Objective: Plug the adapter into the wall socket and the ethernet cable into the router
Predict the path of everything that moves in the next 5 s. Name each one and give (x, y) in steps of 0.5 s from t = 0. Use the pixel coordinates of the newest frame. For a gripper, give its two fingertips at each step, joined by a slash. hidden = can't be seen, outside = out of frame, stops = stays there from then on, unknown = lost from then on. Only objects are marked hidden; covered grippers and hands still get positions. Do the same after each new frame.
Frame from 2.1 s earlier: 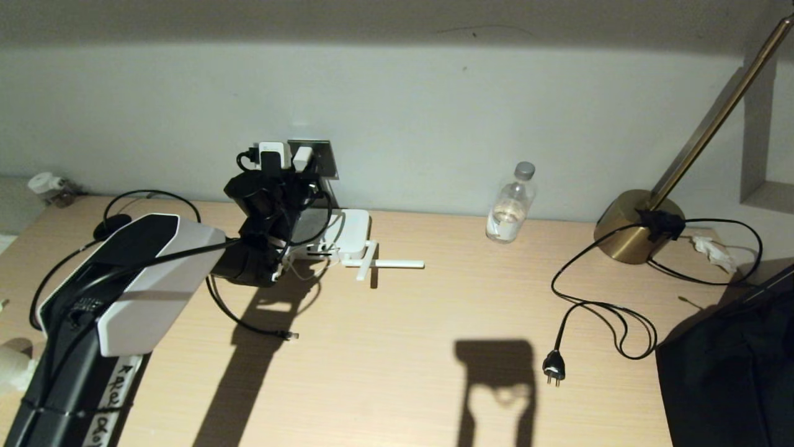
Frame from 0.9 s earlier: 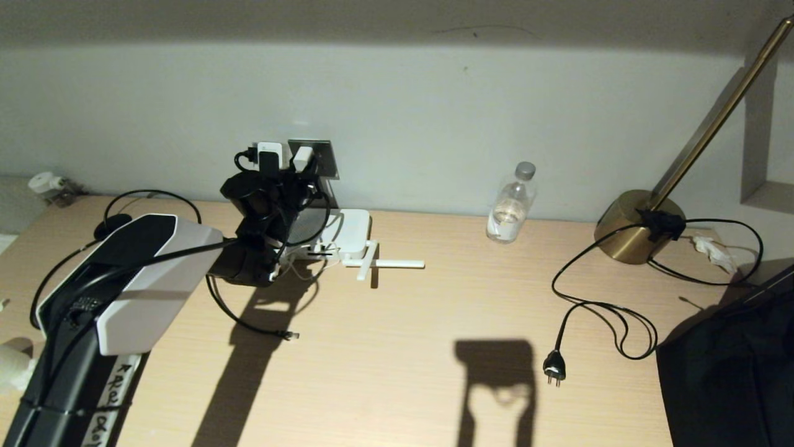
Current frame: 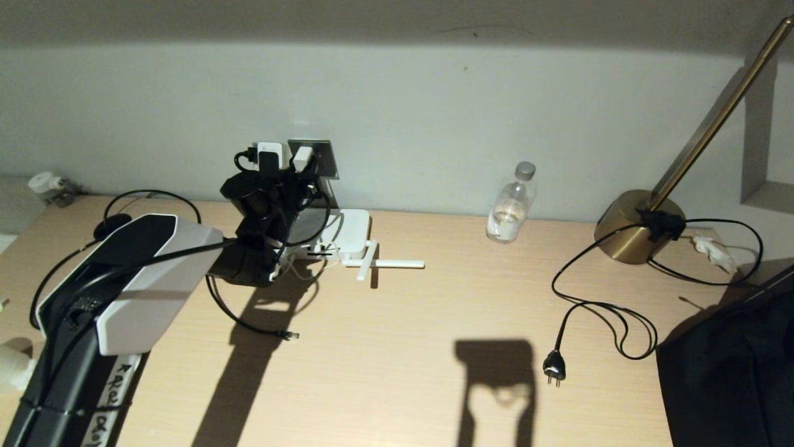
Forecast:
robot's left gripper: (298, 152)/(311, 154) (290, 156)/(318, 160) (286, 167)/(326, 172) (263, 155)/(314, 162) (241, 146)/(279, 153) (205, 261)/(207, 262) outside outside outside outside (198, 426)/outside

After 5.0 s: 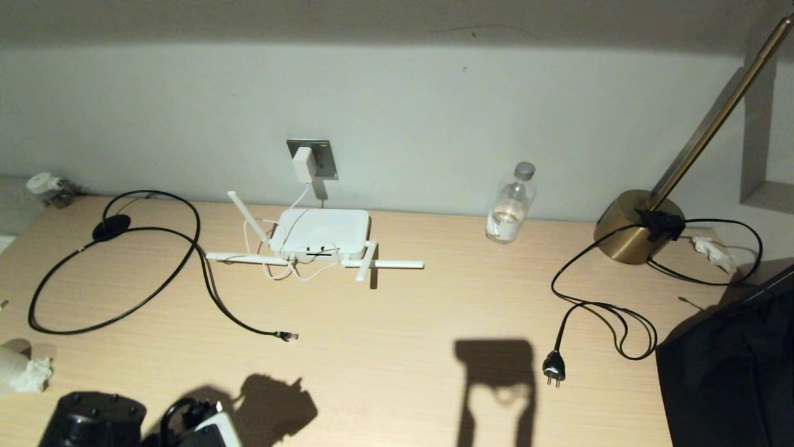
robot's left gripper: (198, 426)/outside (241, 357)/(273, 412) (254, 330)/(278, 388) (246, 311)/(267, 369) (253, 307)/(273, 362) (256, 310)/(276, 365) (257, 300)/(278, 351) (260, 298)/(280, 348) (265, 313)/(277, 345) (279, 339)/(281, 345) (273, 342)/(275, 347)

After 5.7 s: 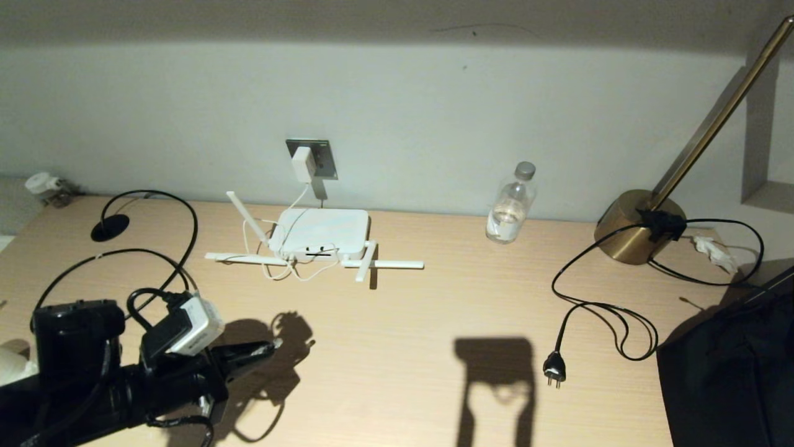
black ethernet cable: (149, 286) (160, 293) (165, 289) (163, 292) (160, 296) (161, 299) (166, 302) (170, 299) (171, 291) stops
robot's left gripper: (262, 351)/(265, 356) (284, 325)/(287, 325) (299, 312)/(302, 310) (292, 332)/(296, 331) (283, 337)/(288, 337) (275, 363)/(280, 363) (308, 349)/(312, 348) (304, 343)/(312, 338) (287, 332)/(315, 330) (207, 338)/(261, 371) (157, 356)/(222, 406)

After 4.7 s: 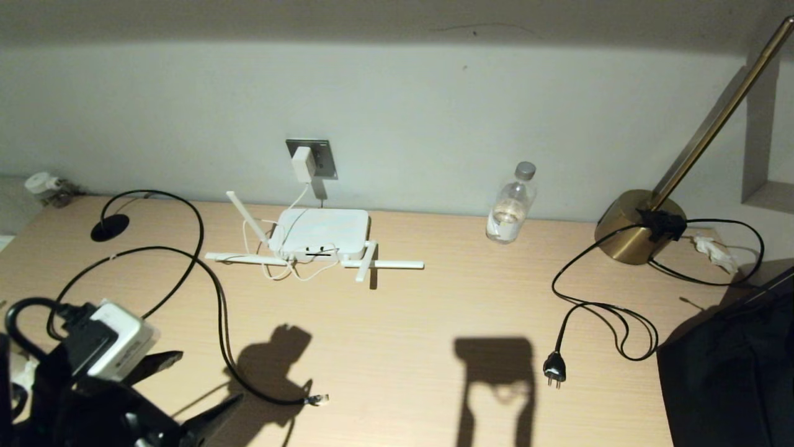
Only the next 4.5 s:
robot's left gripper: (171, 348)/(233, 388) (176, 356)/(236, 407) (204, 343)/(264, 399) (202, 409)/outside (261, 417)/outside (312, 393)/outside (298, 391)/(298, 398) (286, 393)/(286, 411) (295, 376)/(295, 430) (300, 367)/(298, 432)

